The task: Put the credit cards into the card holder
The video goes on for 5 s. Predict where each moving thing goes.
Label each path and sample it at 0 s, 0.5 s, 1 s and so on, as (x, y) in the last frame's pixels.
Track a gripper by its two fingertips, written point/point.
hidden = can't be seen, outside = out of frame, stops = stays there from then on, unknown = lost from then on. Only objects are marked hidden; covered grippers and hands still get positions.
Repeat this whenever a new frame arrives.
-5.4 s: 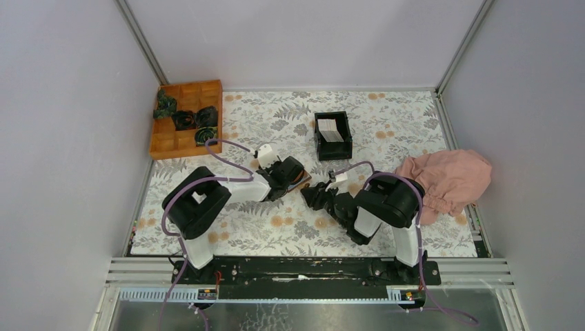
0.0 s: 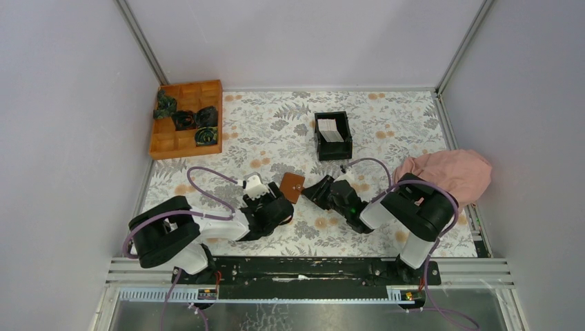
robot's left gripper: (267, 202)/(283, 195) (268, 201)/(283, 195) (268, 201)/(282, 195) (269, 201)/(281, 196) (271, 200)/(281, 195) (271, 198)/(278, 193) (273, 196)/(280, 192) (275, 195)/(281, 191) stops
robot's right gripper: (303, 190)/(307, 193) (301, 188)/(305, 191) (300, 185)/(303, 189) (297, 184)/(300, 187) (291, 183)/(294, 187) (289, 182)/(293, 186) (297, 184)/(302, 189) (300, 181)/(304, 187) (302, 177)/(304, 183) stops

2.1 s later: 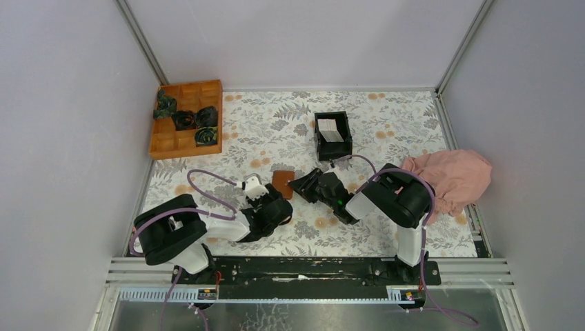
brown leather card holder: (283, 184) (286, 182) (289, 181) (291, 179) (292, 178) (292, 177) (292, 176) (292, 175) stops
robot's left gripper: (271, 200)/(280, 195) (272, 196)/(279, 192) (273, 196)/(280, 191) (275, 194)/(282, 190) (278, 193)/(284, 190) (278, 193)/(284, 190) (278, 193)/(284, 190) (280, 193)/(285, 189) (280, 192)/(285, 189) stops
robot's right gripper: (290, 183)/(293, 187) (290, 182)/(295, 186) (298, 184)/(303, 188) (300, 180)/(304, 186) (303, 176)/(305, 183) (302, 176)/(304, 182) (301, 175)/(303, 182) (302, 173)/(303, 181) (310, 174)/(314, 182) (309, 168)/(314, 175) (303, 165)/(308, 172)

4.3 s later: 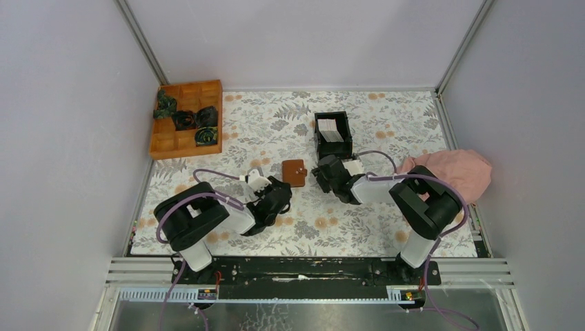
robot's left gripper: (282, 191)/(287, 188) (283, 190)/(288, 187) (284, 189)/(289, 186) (284, 189)/(289, 186) (283, 190)/(293, 182) (270, 198)/(284, 187) (266, 183)/(275, 174) (267, 175)/(275, 168) (276, 170)/(281, 166) (280, 167)/(283, 164) (280, 166)/(283, 163)
robot's right gripper: (314, 170)/(318, 178) (306, 167)/(311, 174) (302, 165)/(307, 172) (298, 165)/(303, 171) (298, 166)/(302, 171) (297, 168)/(302, 172) (297, 168)/(302, 172) (297, 168)/(302, 172) (297, 168)/(302, 173) (304, 171)/(308, 176) (306, 165)/(311, 171)

